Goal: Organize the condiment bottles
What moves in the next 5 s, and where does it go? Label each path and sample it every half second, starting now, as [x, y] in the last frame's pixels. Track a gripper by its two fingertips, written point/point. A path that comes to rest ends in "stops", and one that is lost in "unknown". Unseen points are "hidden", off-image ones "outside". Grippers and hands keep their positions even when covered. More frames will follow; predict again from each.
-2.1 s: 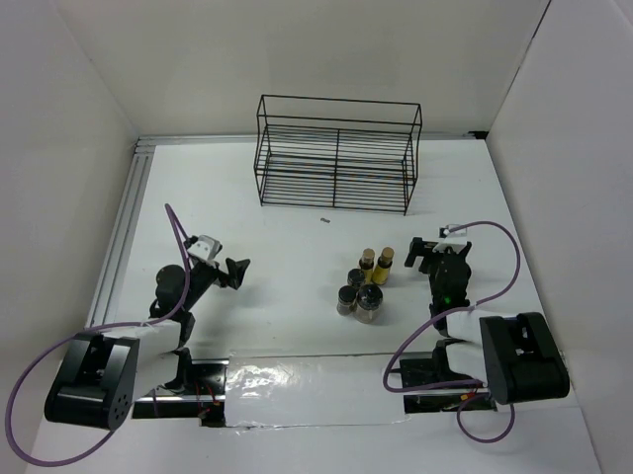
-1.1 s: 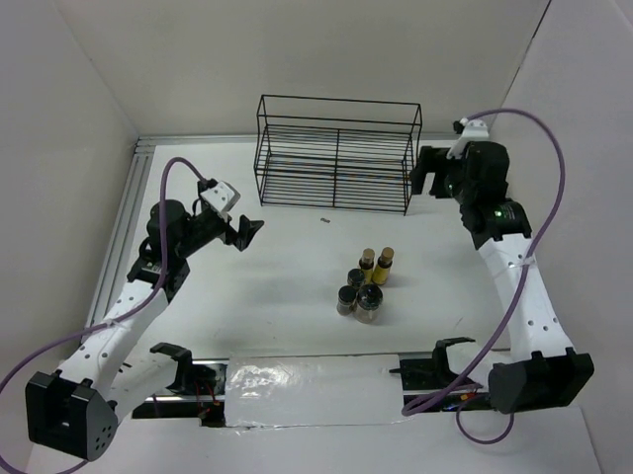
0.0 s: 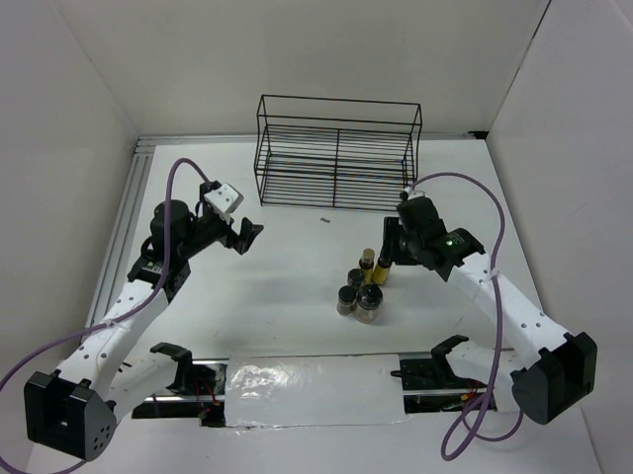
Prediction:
yellow-label oil bottle: [383, 267] [383, 265] [382, 245] [383, 184] [392, 139] [399, 143] [398, 141] stops
robot's right gripper: [381, 254]/[400, 255] [378, 256]/[395, 257] [383, 249]/[395, 249] [373, 158]/[387, 156] [392, 128]/[405, 127] [397, 132]/[409, 132] [396, 129]/[408, 129] [391, 129]/[409, 129] [386, 133]/[412, 133] [401, 145]/[428, 144] [364, 231]/[395, 224]

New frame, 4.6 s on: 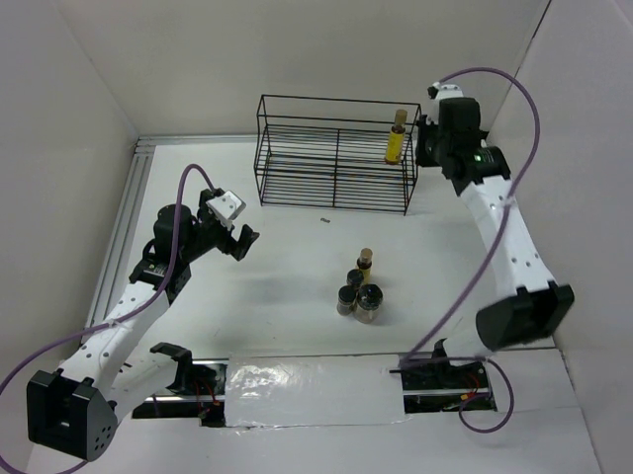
yellow-label oil bottle: [364, 268] [364, 268] [364, 268] [363, 266] [350, 230] [345, 152] [362, 143] [366, 142] [363, 141] [361, 138] [360, 137]
robot's left gripper: [233, 209]/[259, 233] [234, 211]/[259, 235] [233, 213]/[258, 237] [232, 214]/[258, 237] [231, 213]/[257, 237] [231, 215]/[257, 239] [231, 221]/[257, 245] stops
robot's right gripper: [416, 150]/[420, 150] [358, 240]/[388, 233] [354, 255]/[375, 250] [359, 256]/[371, 254] [348, 224]/[360, 221] [344, 142]/[357, 139] [367, 129]/[379, 127] [363, 135]/[374, 132] [361, 132]/[372, 129] [357, 123]/[368, 121] [357, 121]/[368, 119]

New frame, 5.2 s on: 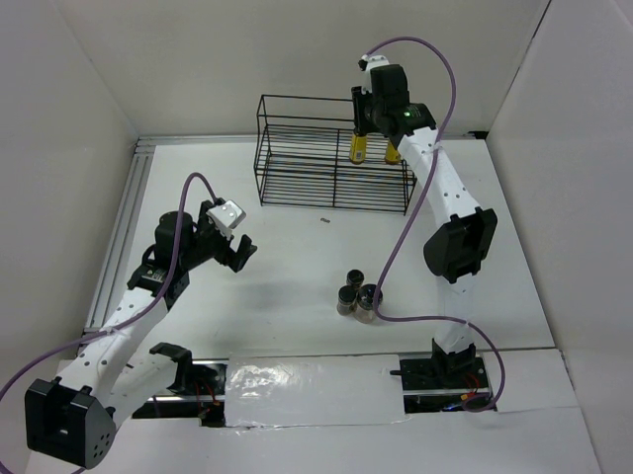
small pale spice jar: [346, 300] [346, 300] [346, 300] [346, 300] [346, 300] [346, 300] [346, 300] [343, 299] [331, 299] [287, 221] [271, 138]
robot's left gripper: [231, 223]/[257, 246] [232, 225]/[257, 248] [234, 225]/[258, 249] [289, 233]/[293, 264] [330, 275]/[327, 308] [338, 286]/[344, 317] [342, 275]/[354, 303] [343, 282]/[351, 300] [333, 284]/[340, 300] [282, 202]/[296, 214] [263, 122]/[279, 131]
robot's right gripper: [356, 121]/[368, 119] [352, 127]/[372, 123] [351, 134]/[380, 127] [382, 142]/[414, 136] [398, 168]/[427, 165] [404, 173]/[434, 171] [411, 175]/[442, 174] [416, 175]/[447, 173] [415, 180]/[445, 179] [414, 175]/[444, 174] [410, 177]/[439, 177]

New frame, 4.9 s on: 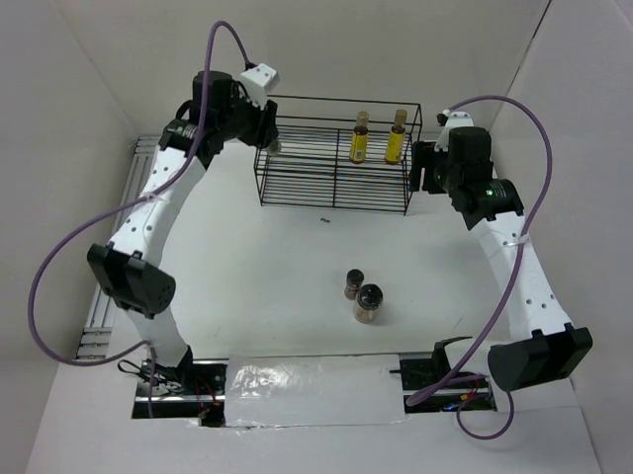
robot's left gripper: [262, 123]/[278, 133] [265, 120]/[280, 128] [264, 132]/[279, 139] [264, 135]/[279, 143] [262, 138]/[282, 147] [258, 135]/[286, 148] [253, 119]/[283, 131] [330, 169]/[340, 196] [349, 251]/[345, 281] [360, 266]/[353, 294] [362, 266]/[357, 286]
robot's right gripper: [411, 174]/[440, 173] [408, 180]/[437, 179] [407, 181]/[436, 181] [407, 182]/[436, 182] [406, 183]/[437, 182] [406, 183]/[437, 183] [404, 184]/[437, 183] [405, 190]/[436, 190] [409, 200]/[441, 200] stops

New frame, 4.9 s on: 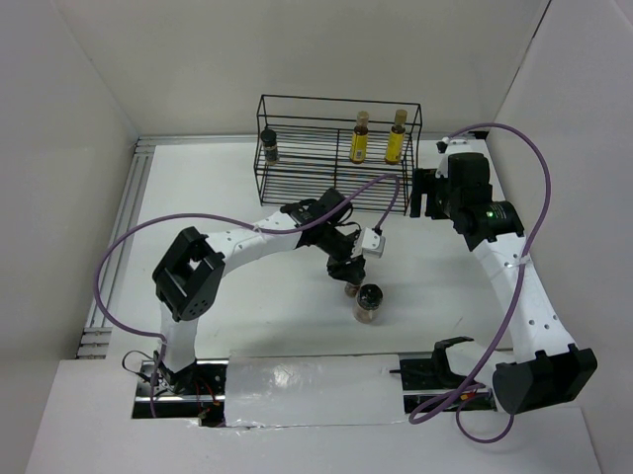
small brown spice jar: [353, 281] [354, 280] [333, 219] [299, 160] [287, 141] [292, 144] [293, 148] stops
robot's left gripper: [362, 267]/[358, 285] [359, 271]/[356, 287] [342, 203]/[352, 216] [282, 139]/[299, 147] [278, 128]/[295, 134] [285, 132]/[301, 138] [286, 136]/[302, 143] [286, 140]/[302, 146] [285, 138]/[305, 147] [285, 137]/[306, 146] [284, 128]/[308, 141]

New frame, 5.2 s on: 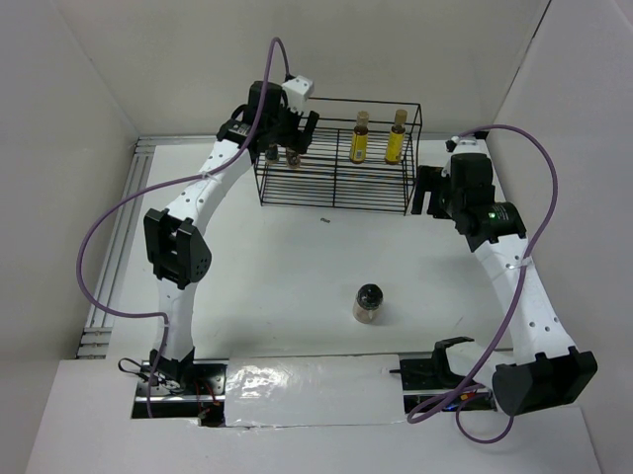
large black-lidded shaker jar: [368, 303] [368, 303] [368, 303] [368, 303] [368, 302] [366, 294] [351, 228] [326, 144] [322, 143] [320, 149] [320, 151]
robot's left gripper: [283, 125]/[311, 140] [332, 145]/[344, 163] [371, 277]/[368, 305] [378, 279]/[376, 305] [376, 286]/[376, 296] [374, 271]/[377, 282] [351, 198]/[358, 208] [317, 118]/[327, 126] [319, 122]/[329, 129] [320, 133]/[329, 140] [318, 133]/[327, 139]
robot's right gripper: [415, 199]/[449, 202] [414, 203]/[447, 206] [417, 209]/[451, 213] [422, 213]/[456, 216] [424, 214]/[458, 218] [425, 215]/[459, 219] [422, 214]/[456, 218] stops

